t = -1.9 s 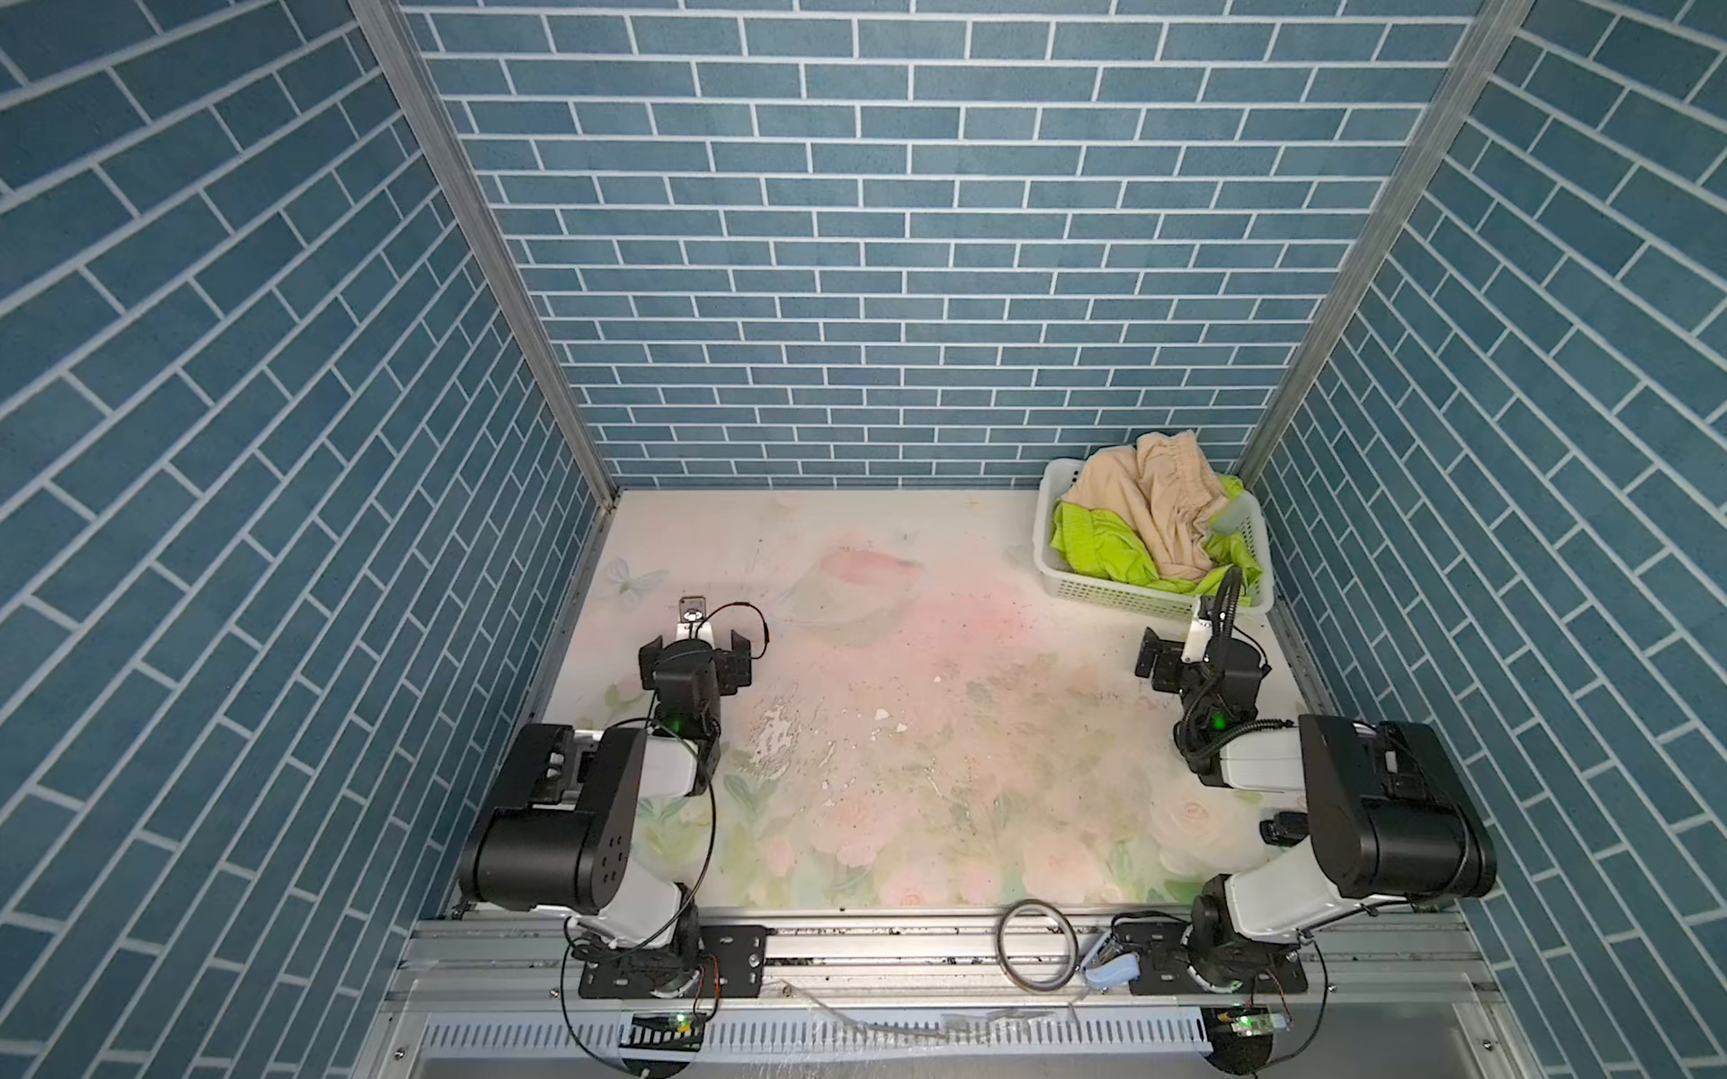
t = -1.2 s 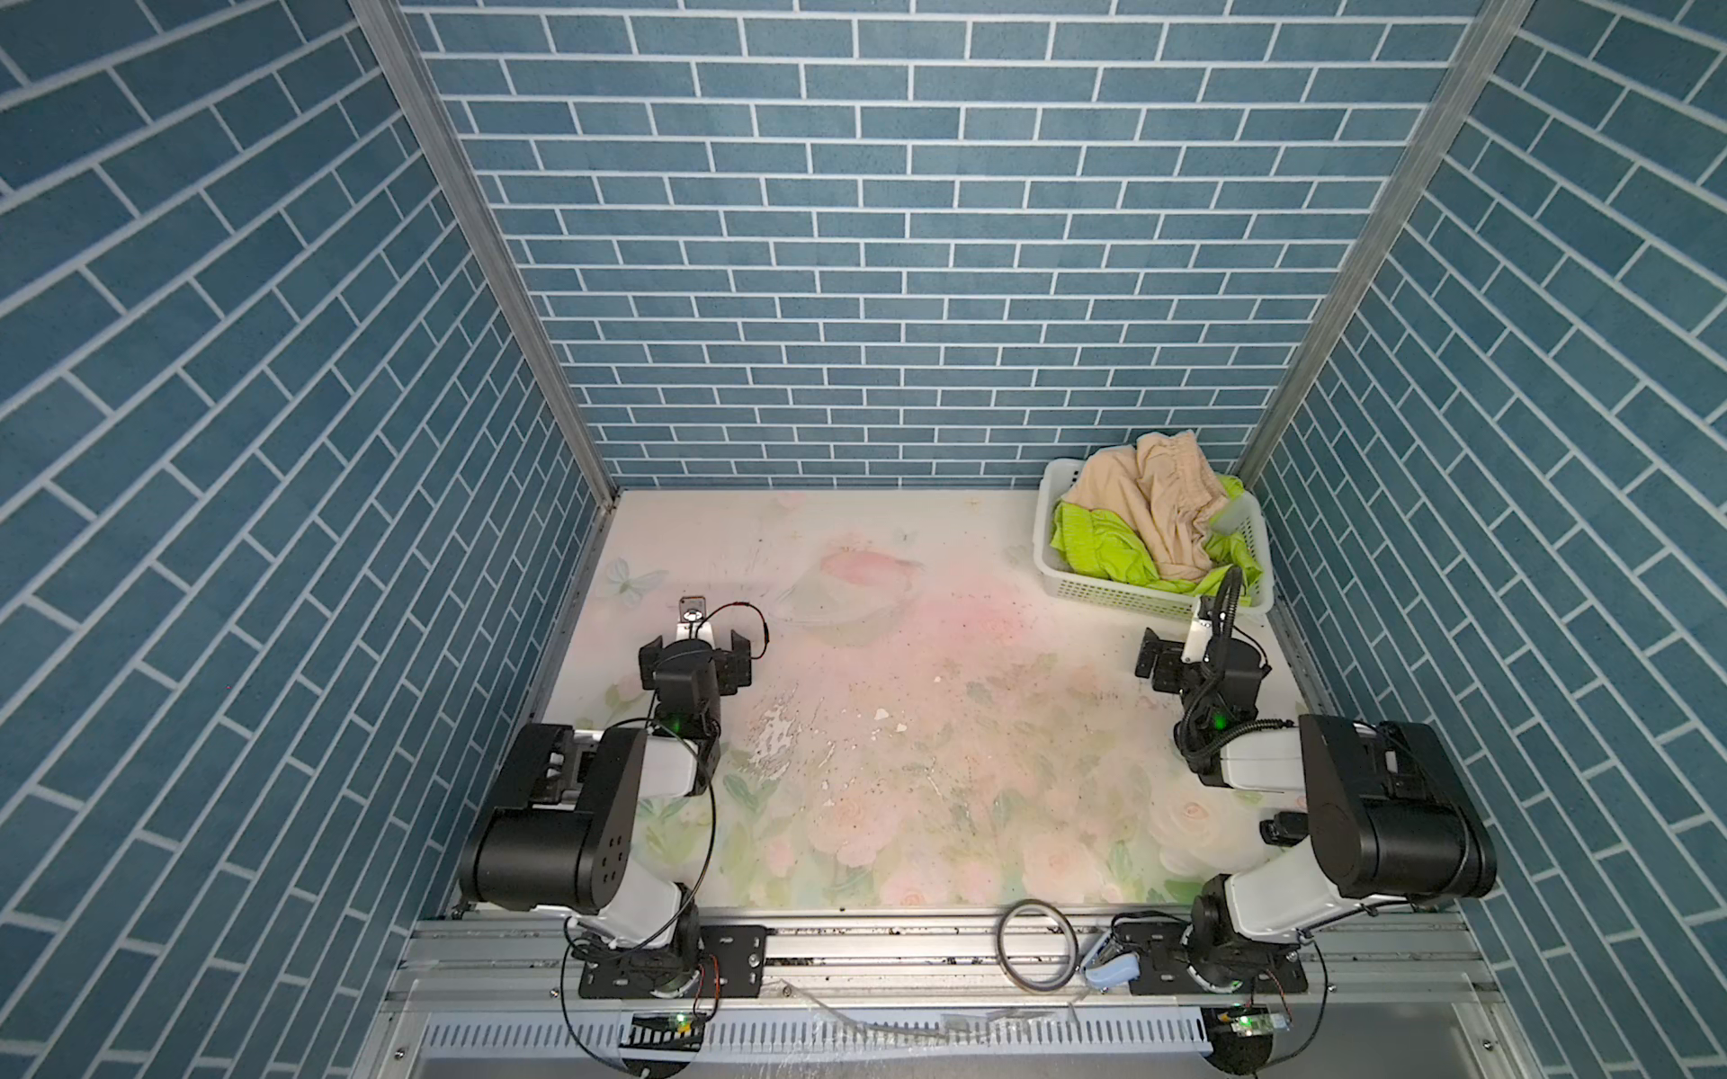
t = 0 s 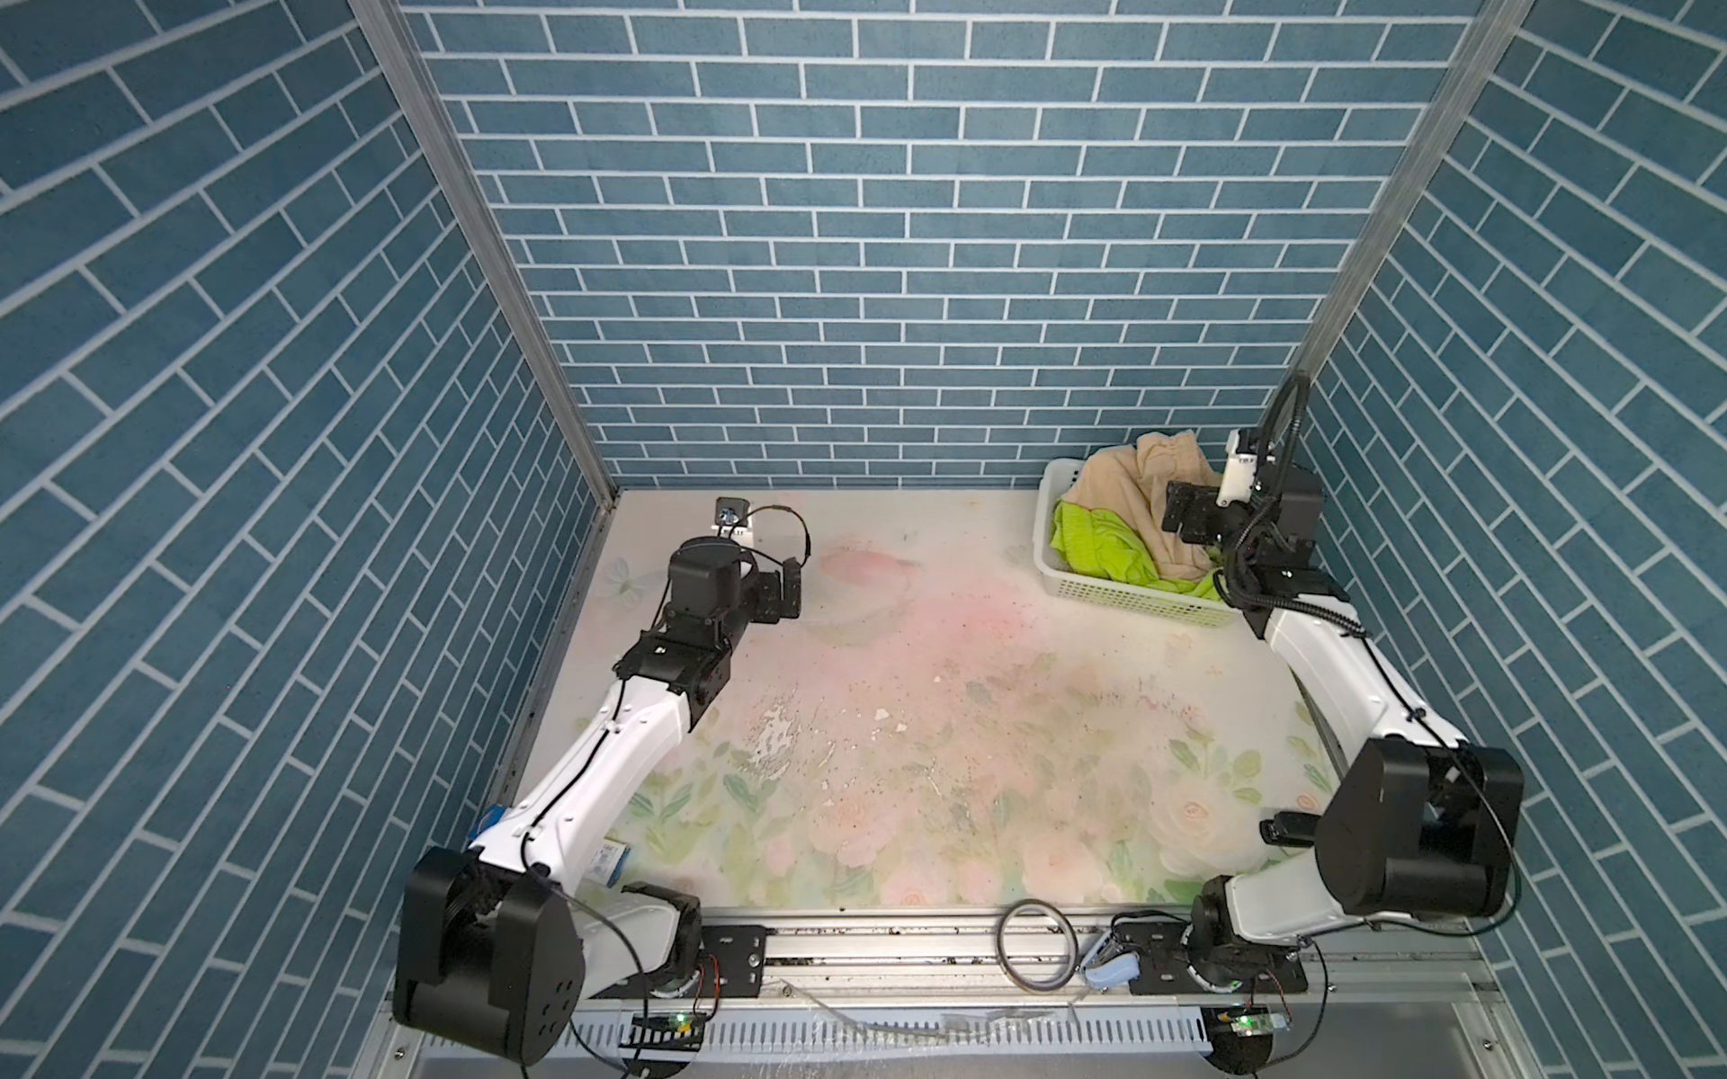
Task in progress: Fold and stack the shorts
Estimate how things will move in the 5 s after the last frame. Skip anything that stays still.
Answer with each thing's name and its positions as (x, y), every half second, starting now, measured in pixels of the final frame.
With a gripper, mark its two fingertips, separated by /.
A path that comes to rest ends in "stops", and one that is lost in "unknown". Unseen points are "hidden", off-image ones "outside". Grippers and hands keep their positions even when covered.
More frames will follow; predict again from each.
beige shorts: (1149, 499) (1149, 499) (1149, 499) (1135, 454) (1040, 480) (932, 606) (910, 650) (915, 645) (883, 651) (846, 661) (835, 665)
robot's left gripper: (720, 555)/(791, 559) (721, 580)/(792, 584) (721, 592)/(792, 595) (727, 608)/(796, 610) (712, 594)/(785, 593) (679, 588)/(757, 581) (741, 607)/(808, 606) (801, 625)/(856, 621) (810, 610)/(811, 610) (741, 604)/(806, 610) (758, 607)/(820, 611)
robot's right gripper: (1172, 488)/(1237, 493) (1140, 491)/(1193, 494) (1147, 486)/(1148, 486) (1139, 390)/(1140, 390) (1050, 299)/(1051, 299) (859, 540)/(868, 528) (985, 535)/(1014, 522) (1104, 595)/(1140, 599) (1140, 597)/(1174, 607) (977, 564)/(1004, 555) (906, 592)/(928, 579)

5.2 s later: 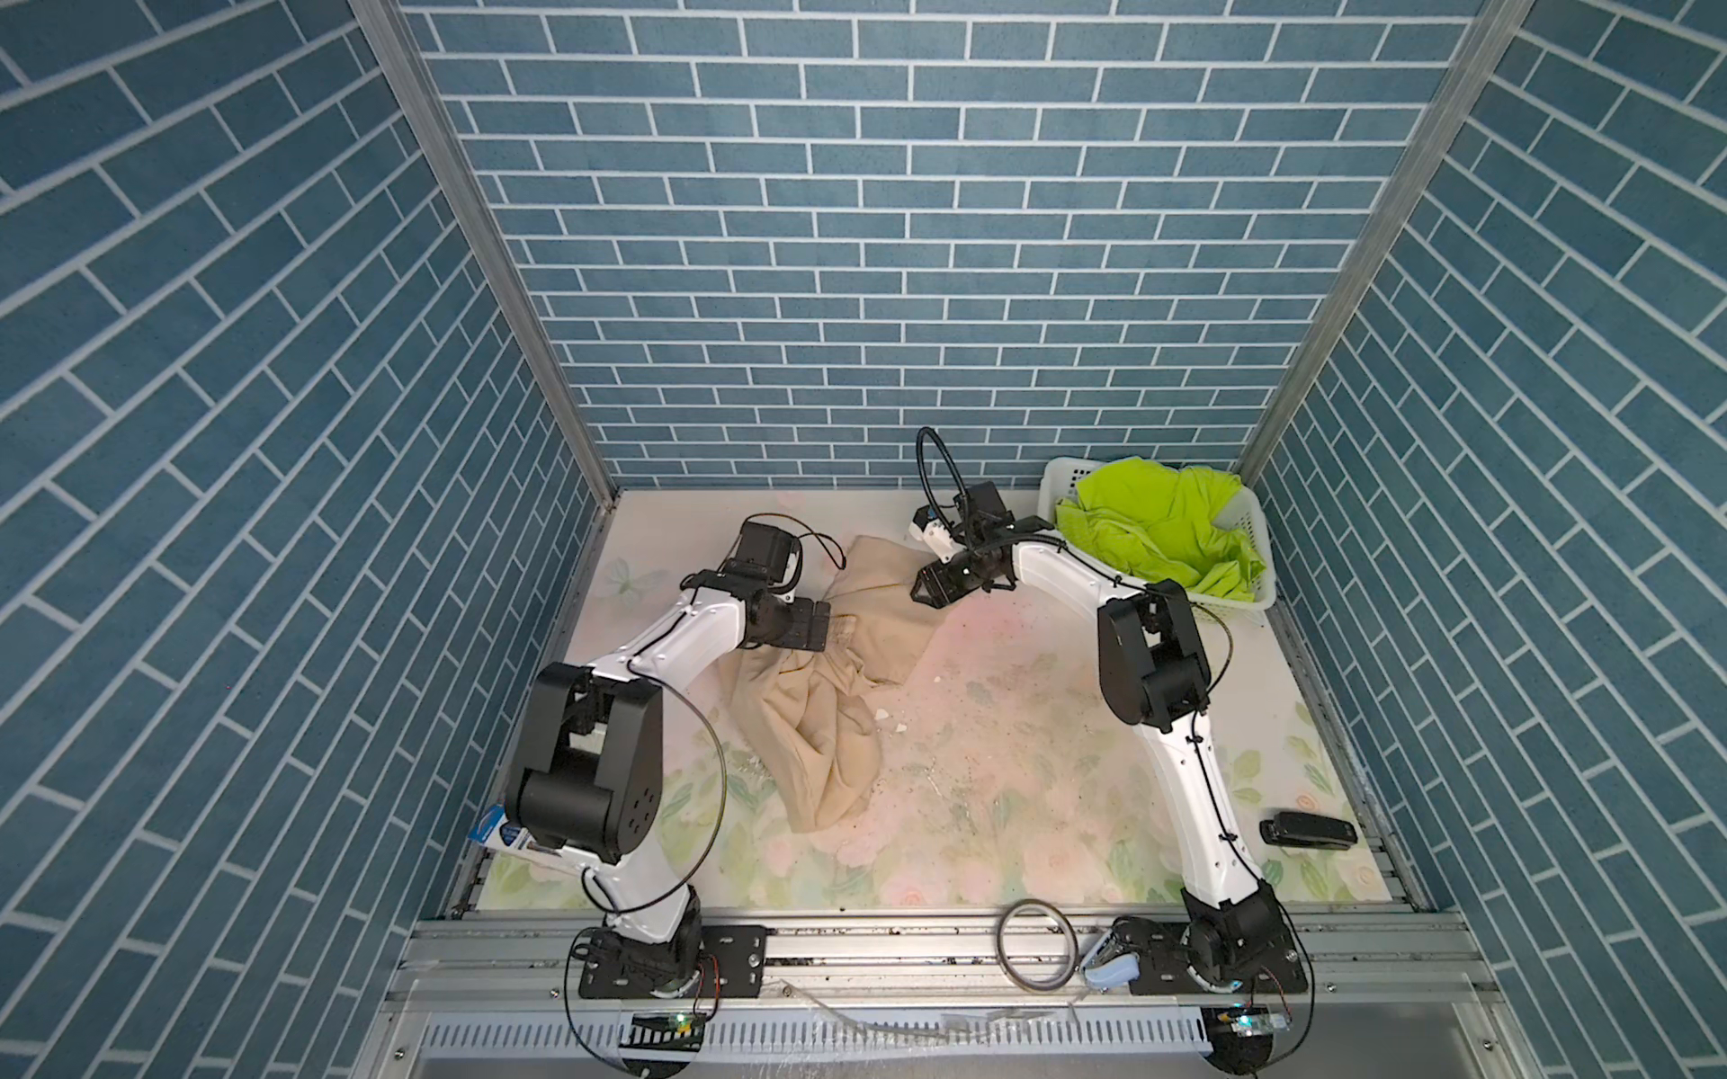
beige shorts: (834, 666) (837, 672) (861, 688) (880, 688) (880, 688) (877, 688) (874, 673) (863, 614) (847, 523) (880, 599) (868, 650)
robot's left gripper: (766, 620)/(824, 625) (793, 618)/(795, 618) (801, 563)/(803, 563) (802, 556)/(803, 557) (800, 553)/(801, 553) (790, 557)/(791, 558) (793, 557)/(795, 558) (775, 478)/(777, 479) (778, 394)/(781, 395) (761, 453)/(763, 454) (768, 493)/(770, 493)
robot's right gripper: (911, 597)/(933, 585) (937, 619)/(937, 619) (999, 722)/(1013, 719) (918, 643)/(935, 639) (871, 664)/(884, 663) (866, 674)/(883, 672) (871, 653)/(871, 653) (976, 496)/(977, 495) (1036, 425)/(1038, 423) (1065, 450)/(1066, 448) (1004, 495)/(1006, 494)

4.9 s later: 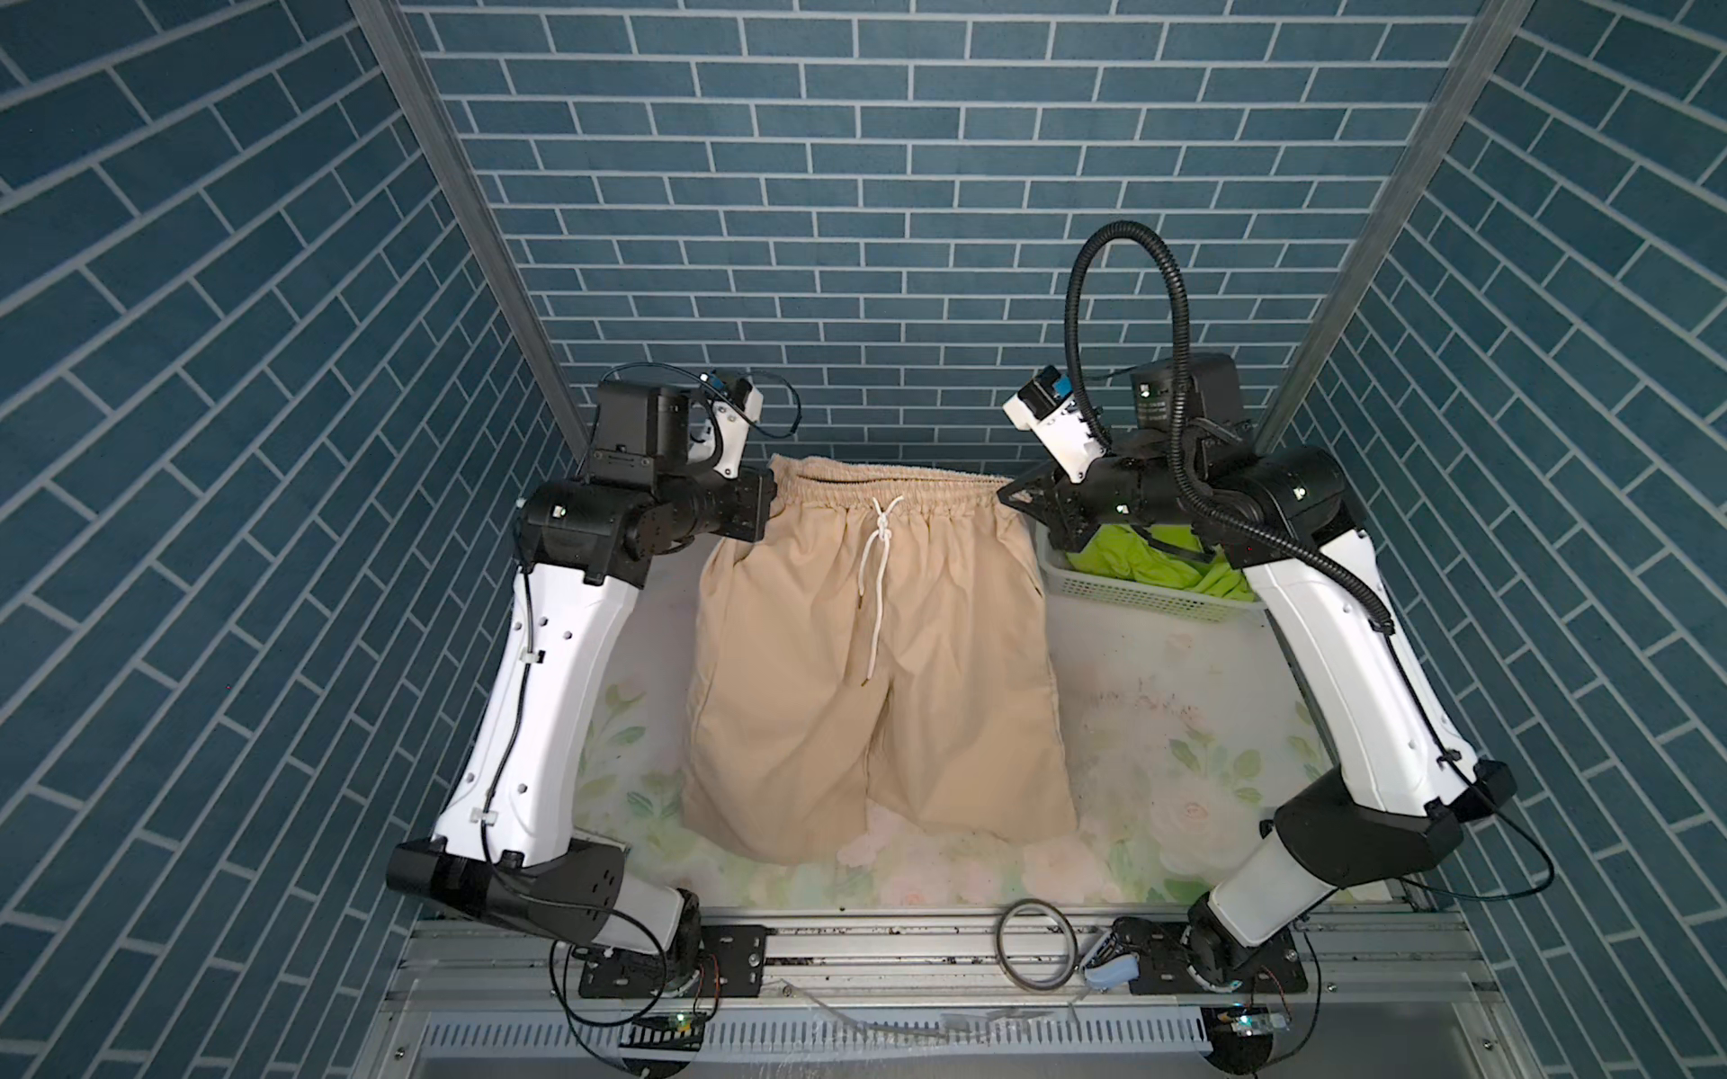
beige shorts: (874, 664) (845, 596) (893, 639) (884, 653) (874, 662) stops
robot's left gripper: (772, 487)/(774, 487) (734, 495)/(736, 496) (763, 445)/(764, 445) (769, 489)/(771, 489) (703, 503)/(761, 502) (742, 542)/(804, 544) (769, 499)/(825, 506) (763, 504)/(816, 512) (836, 503)/(882, 523) (828, 526)/(850, 538) (814, 533)/(822, 537)
robot's right gripper: (1005, 492)/(1006, 491) (1072, 517)/(1073, 515) (1047, 432)/(1049, 431) (960, 475)/(961, 474) (940, 485)/(958, 478) (965, 578)/(991, 563) (865, 731)/(891, 705) (866, 758)/(887, 736) (930, 784)/(949, 766) (888, 763)/(913, 741) (876, 763)/(880, 760)

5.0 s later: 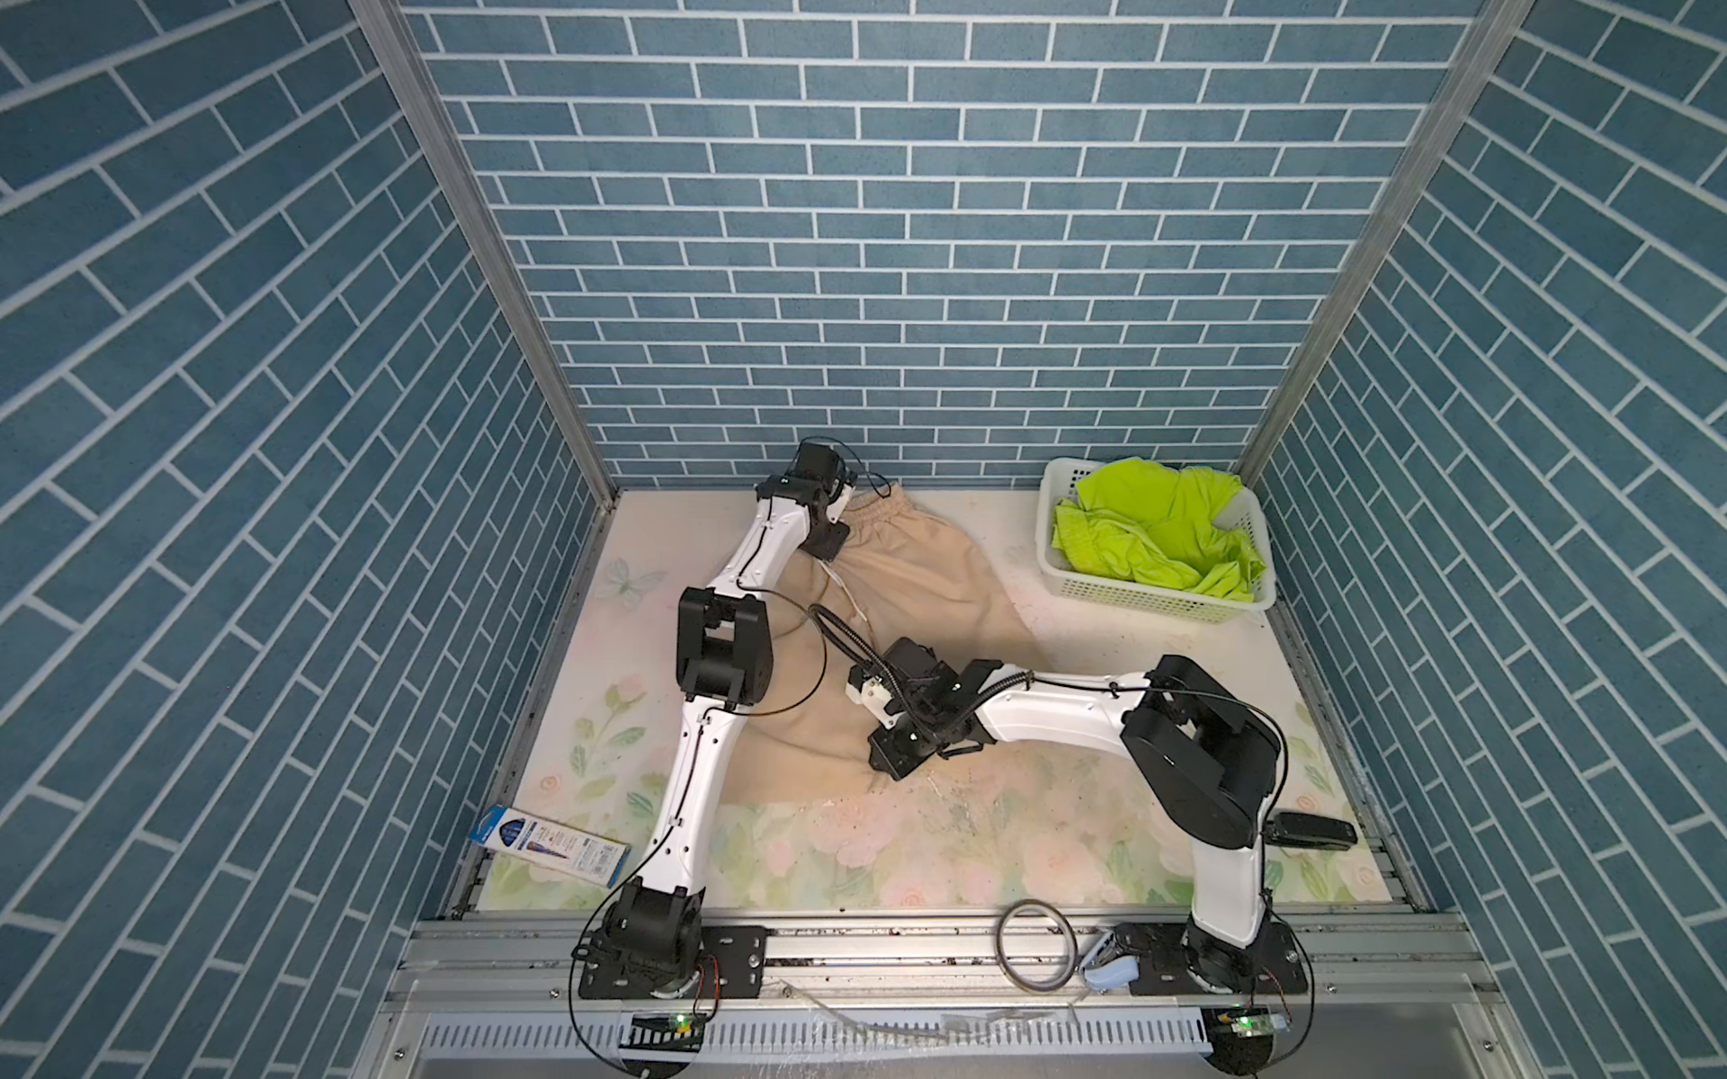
beige shorts: (866, 666) (853, 660) (847, 664) (847, 664) (847, 664) (847, 664) (847, 664) (847, 664) (835, 674) (816, 679) (815, 680)
robot's left gripper: (816, 533)/(825, 538) (765, 542)/(767, 543) (685, 590)/(731, 592) (734, 497)/(789, 503) (750, 524)/(785, 533) (686, 557)/(699, 558) (660, 557)/(715, 554) (669, 603)/(717, 598) (670, 637)/(673, 636) (607, 658)/(671, 635) (660, 576)/(720, 568)
robot's right gripper: (873, 765)/(882, 758) (941, 723)/(942, 723) (962, 704)/(980, 696) (985, 749)/(1007, 741) (971, 742)/(992, 734) (961, 752)/(984, 741) (962, 752)/(986, 741) (966, 757)/(989, 746) (976, 747)/(1000, 738) (964, 725)/(987, 718) (959, 705)/(974, 702)

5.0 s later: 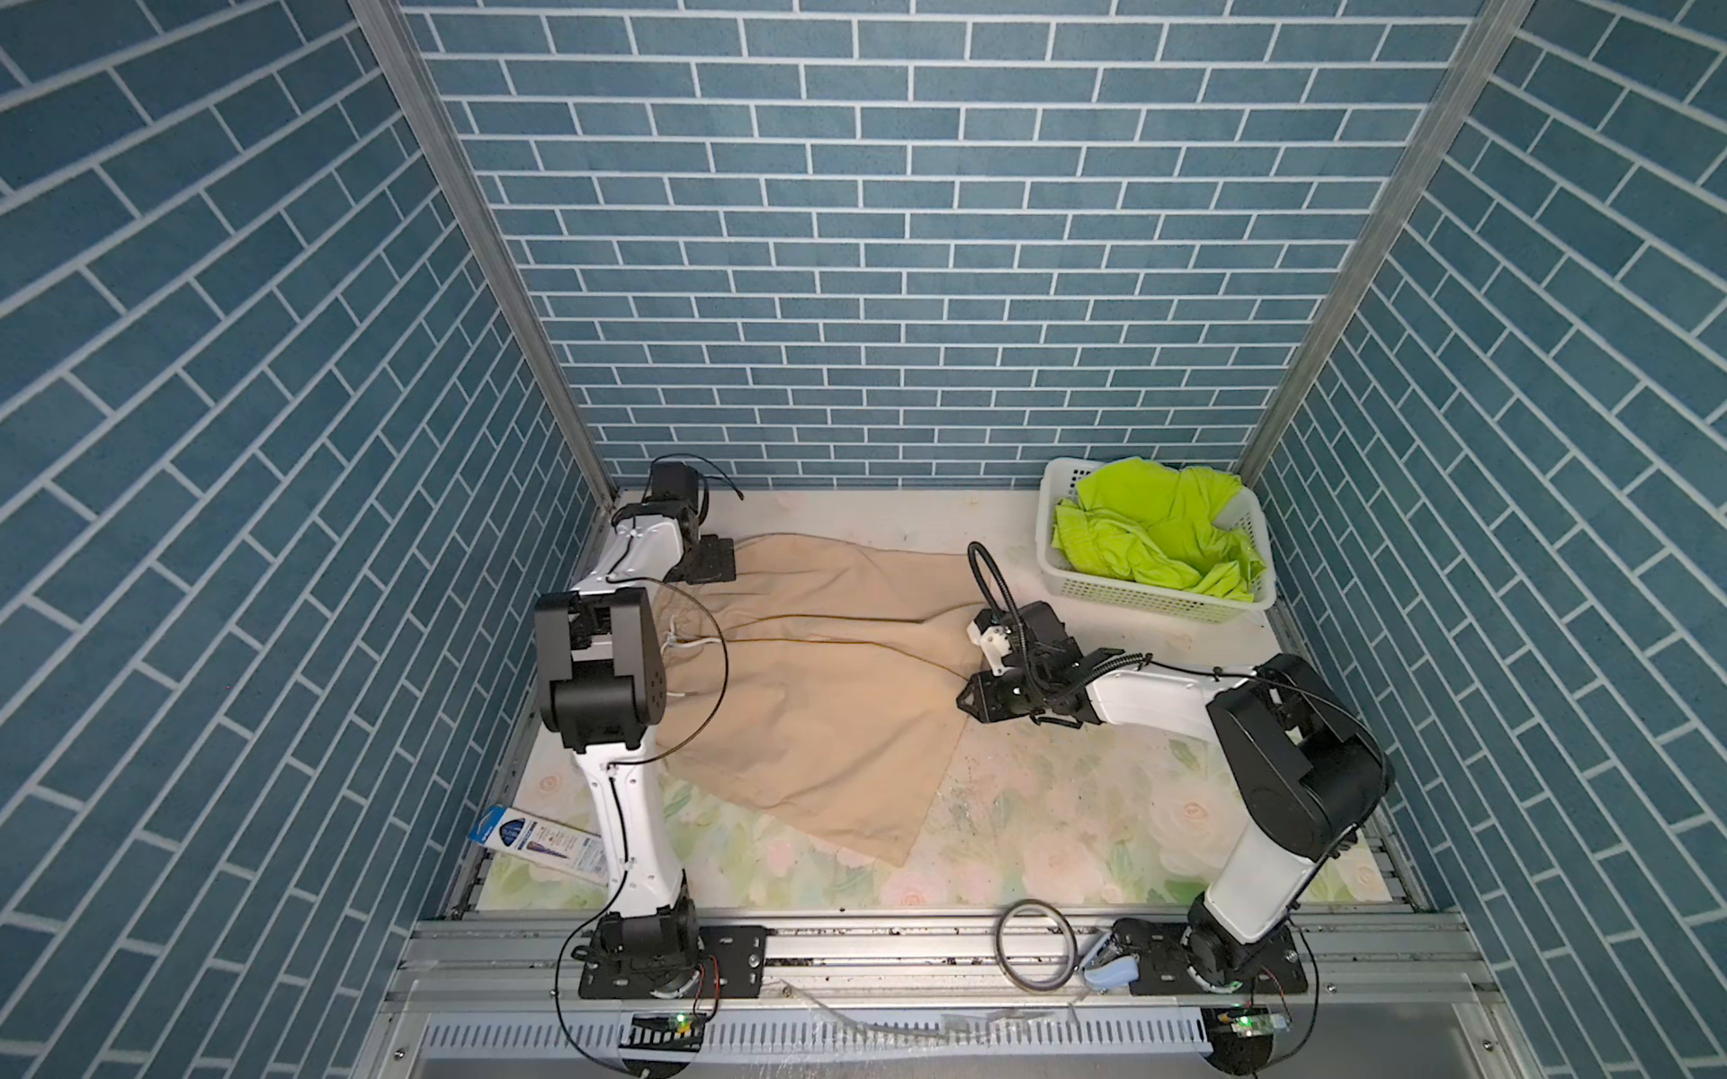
beige shorts: (815, 680) (818, 672) (828, 645) (828, 645) (828, 645) (828, 645) (829, 644) (832, 638) (840, 633) (852, 637) (847, 657)
robot's left gripper: (660, 572)/(720, 564) (702, 550)/(703, 550) (672, 560)/(685, 558) (618, 588)/(682, 569) (610, 714)/(675, 676) (630, 715)/(683, 676) (648, 697)/(674, 679) (639, 701)/(666, 685) (654, 679)/(656, 678) (657, 688)/(659, 687) (653, 726)/(654, 725)
robot's right gripper: (959, 703)/(972, 701) (967, 681)/(968, 681) (981, 619)/(993, 619) (982, 698)/(1008, 693) (973, 796)/(999, 783) (976, 770)/(977, 770) (987, 763)/(987, 763) (989, 747)/(990, 747) (1010, 733)/(1011, 733) (1062, 698)/(1063, 697) (1035, 613)/(1036, 613)

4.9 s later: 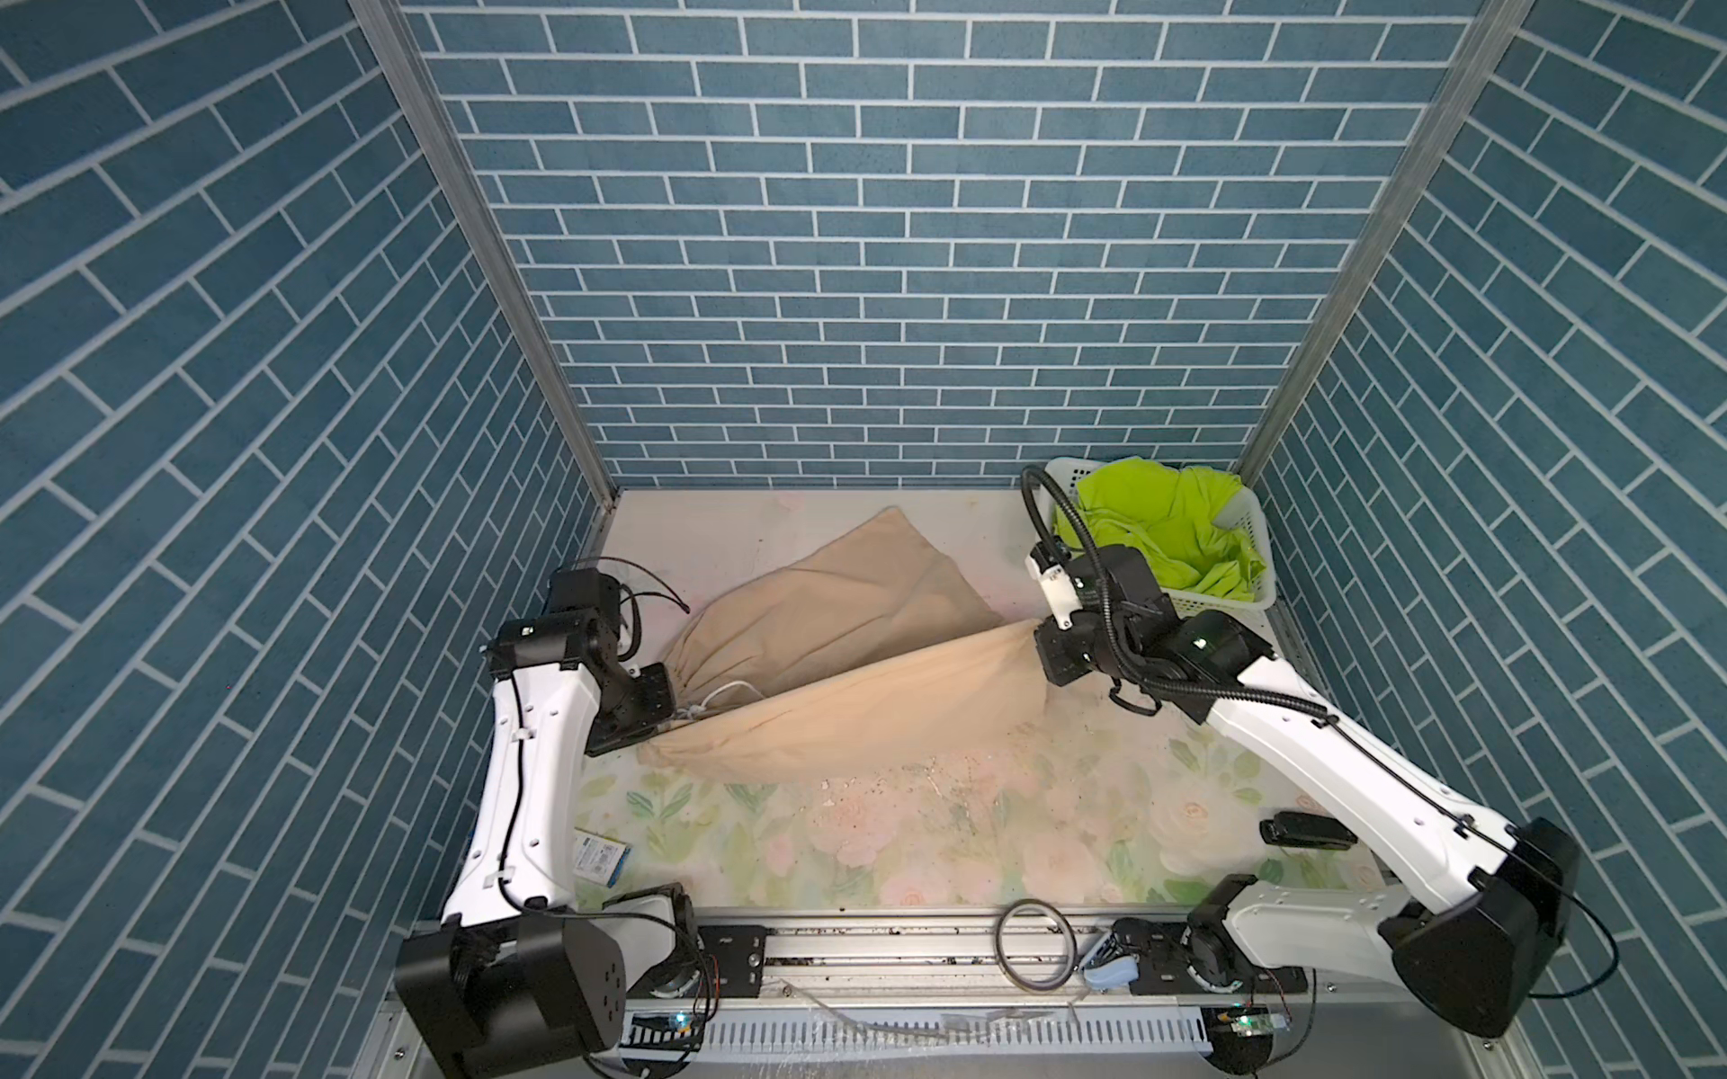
robot's left gripper: (654, 727)/(655, 726) (650, 716)/(651, 716) (648, 684)/(650, 683) (645, 667)/(647, 666) (646, 654)/(648, 654) (603, 664)/(648, 645) (585, 658)/(649, 623) (601, 680)/(663, 641) (601, 682)/(663, 643) (614, 697)/(674, 658) (668, 671)/(722, 637)
robot's right gripper: (1046, 630)/(1046, 630) (999, 569)/(1000, 569) (974, 542)/(974, 542) (959, 534)/(959, 534) (945, 536)/(945, 535) (927, 536)/(946, 530) (977, 590)/(1002, 585) (970, 621)/(994, 618) (955, 631)/(957, 630) (1006, 703)/(1010, 703) (1018, 649)/(1039, 651)

